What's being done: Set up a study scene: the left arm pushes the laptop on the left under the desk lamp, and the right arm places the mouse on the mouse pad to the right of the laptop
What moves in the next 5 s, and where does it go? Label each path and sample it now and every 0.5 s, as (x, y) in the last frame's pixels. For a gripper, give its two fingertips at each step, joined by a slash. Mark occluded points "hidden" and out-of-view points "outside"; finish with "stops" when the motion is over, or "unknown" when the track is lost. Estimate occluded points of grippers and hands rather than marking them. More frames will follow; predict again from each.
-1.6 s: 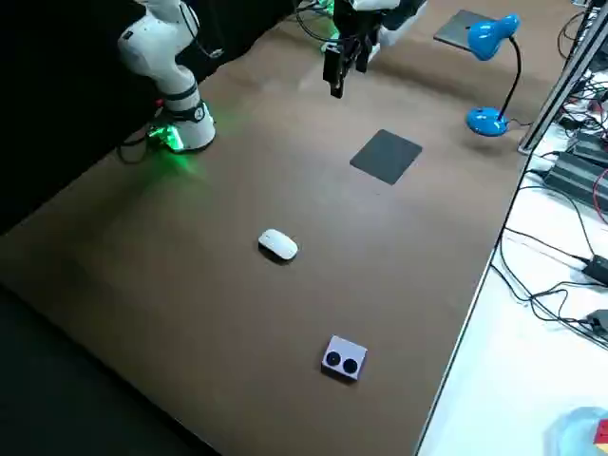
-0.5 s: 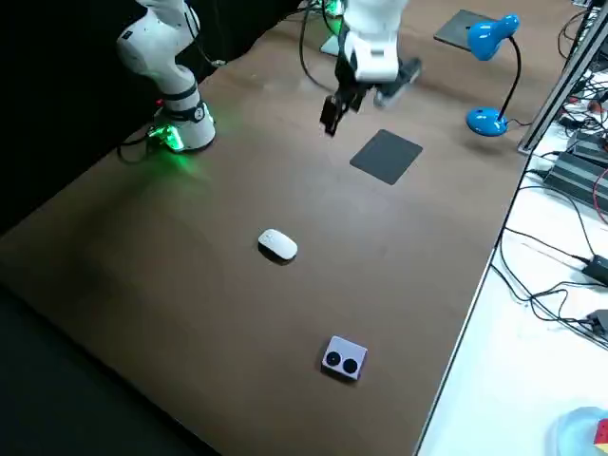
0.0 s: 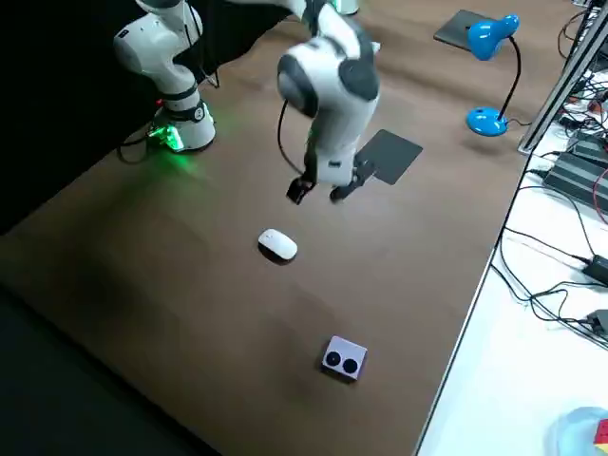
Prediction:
white computer mouse: (277, 244) (277, 244) (277, 244) (279, 244) (284, 243) (290, 242) (311, 226) (354, 189) (391, 148) (402, 141) (400, 145)
silver closed laptop: (471, 31) (471, 31) (471, 31) (471, 31) (471, 31) (471, 31) (471, 32) (471, 35) (469, 40) (467, 47) (464, 54)
left gripper: (295, 203)/(319, 180) (284, 223)/(307, 200) (274, 242)/(296, 220) (269, 254)/(289, 234) (274, 252)/(293, 233) (280, 250)/(296, 233) (301, 235)/(317, 218) (346, 199)/(361, 181) (383, 158)/(397, 141) (395, 150)/(408, 133) (393, 153)/(406, 137)
right gripper: outside outside outside outside outside outside (472, 13)/(491, 18) (472, 16)/(491, 21) (470, 20)/(490, 26) (467, 26)/(488, 32) (464, 32)/(485, 39)

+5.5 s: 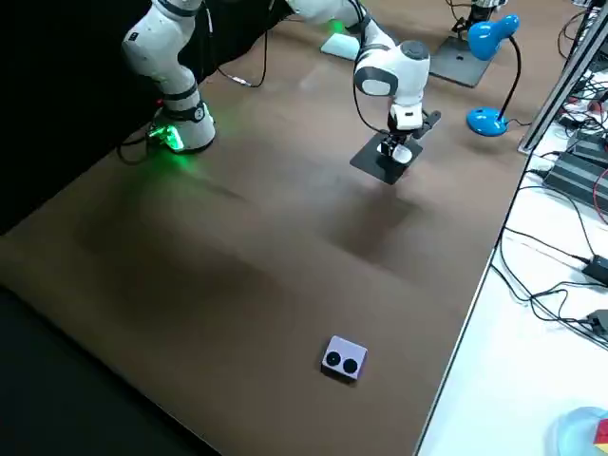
silver closed laptop: (460, 62) (449, 73) (438, 83) (428, 94) (422, 101) stops
left gripper: (388, 159)/(401, 142) (386, 161)/(401, 143) (384, 163)/(400, 143) (383, 161)/(401, 140) (390, 144)/(408, 124) (381, 134)/(402, 113) (369, 125)/(394, 104) (358, 121)/(385, 99) (349, 121)/(375, 98) stops
right gripper: (460, 39)/(481, 46) (449, 49)/(470, 55) (437, 59)/(459, 65) (427, 68)/(449, 74) (422, 74)/(443, 81) (427, 69)/(450, 76) (434, 61)/(457, 69) (443, 49)/(467, 56) (453, 26)/(477, 33) (462, 1)/(485, 9) outside

